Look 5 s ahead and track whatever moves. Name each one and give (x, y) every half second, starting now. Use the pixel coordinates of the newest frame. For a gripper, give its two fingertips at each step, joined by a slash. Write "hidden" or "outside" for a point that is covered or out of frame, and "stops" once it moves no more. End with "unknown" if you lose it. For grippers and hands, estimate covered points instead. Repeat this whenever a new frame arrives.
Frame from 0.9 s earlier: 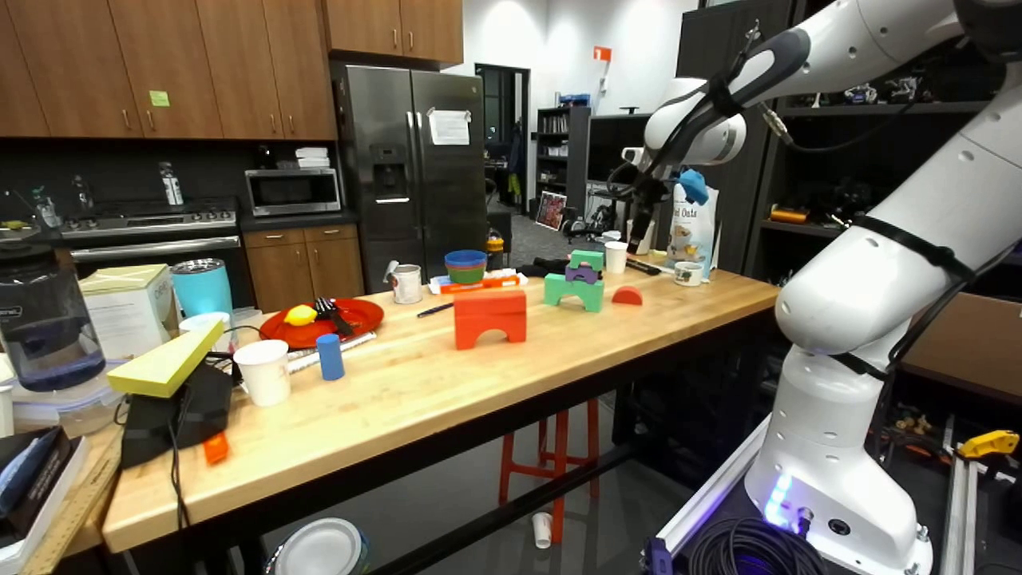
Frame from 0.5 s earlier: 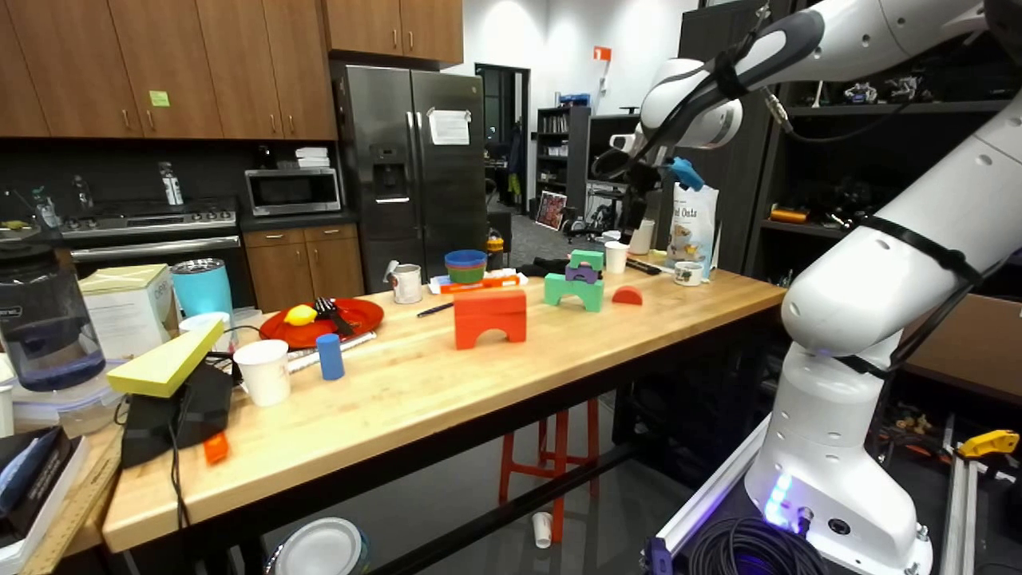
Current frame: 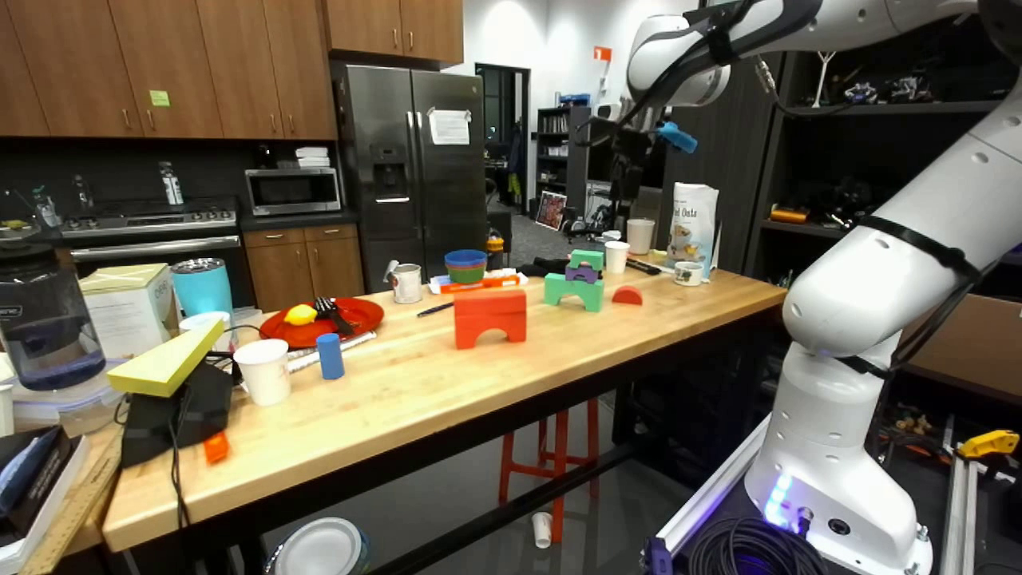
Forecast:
gripper: (612, 201)/(620, 216) (577, 158)/(589, 171) (538, 144)/(552, 153) (526, 120)/(548, 121) (531, 82)/(555, 85) (553, 29)/(570, 39) (550, 30)/(557, 39) (518, 60)/(532, 62) (494, 63)/(515, 60) stops

